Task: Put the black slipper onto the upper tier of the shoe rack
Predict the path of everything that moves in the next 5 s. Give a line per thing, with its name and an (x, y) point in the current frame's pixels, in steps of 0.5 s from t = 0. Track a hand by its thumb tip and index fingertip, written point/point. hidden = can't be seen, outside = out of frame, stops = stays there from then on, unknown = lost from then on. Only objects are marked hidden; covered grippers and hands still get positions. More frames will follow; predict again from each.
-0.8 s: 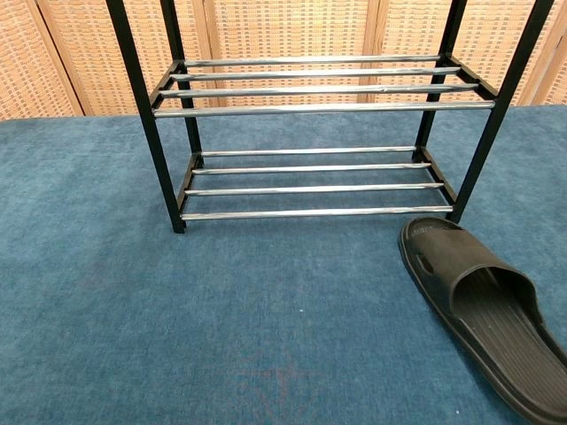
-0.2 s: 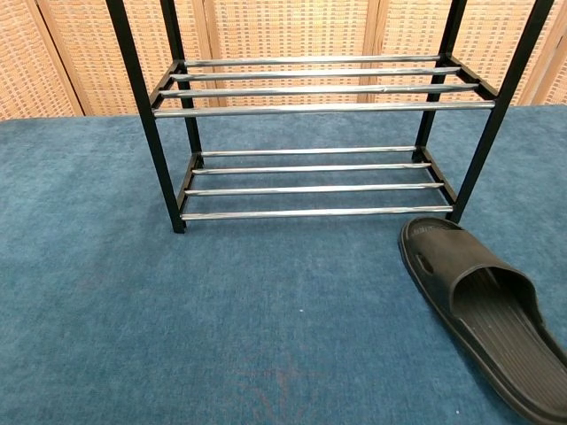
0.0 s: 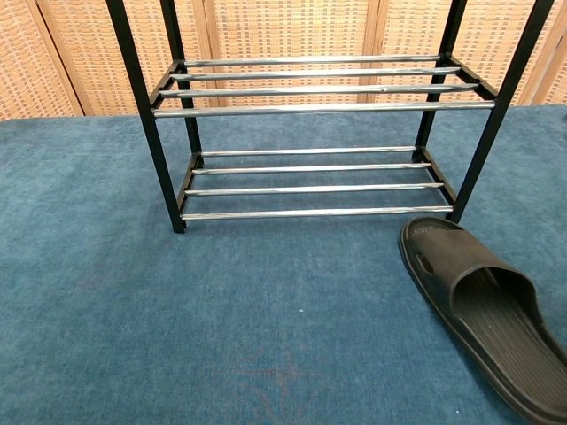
black slipper: (493, 315) (493, 315) (493, 315) (512, 317) (537, 309) (551, 303) (551, 303) (551, 303) (551, 303) (546, 295) (551, 283)
five-fingered robot hand: outside (453, 242)/(393, 238) (436, 274)/(380, 264) (471, 275)/(428, 269) (530, 267)/(512, 251) (565, 239)/(535, 205) (565, 269)/(484, 224) (565, 314)/(465, 263) (565, 337)/(464, 279) (557, 359)/(465, 292) (563, 348)/(470, 295)

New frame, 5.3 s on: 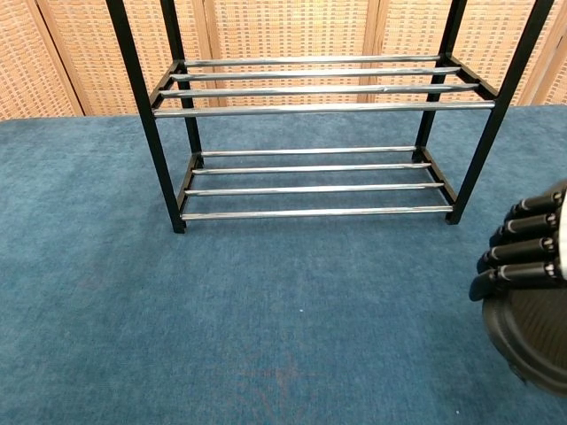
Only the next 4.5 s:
black slipper: (555, 276) (549, 204) (505, 197) (408, 142) (374, 89) (368, 55) (372, 55) (367, 49) stops
five-fingered robot hand: (565, 341)/(472, 297) (565, 279)/(469, 253) (565, 279)/(417, 261) (459, 215)/(326, 208) (412, 144)/(302, 136) (401, 103)/(300, 93) (404, 100)/(307, 91) (400, 90)/(305, 85) (410, 85)/(298, 79) (435, 95)/(298, 62)

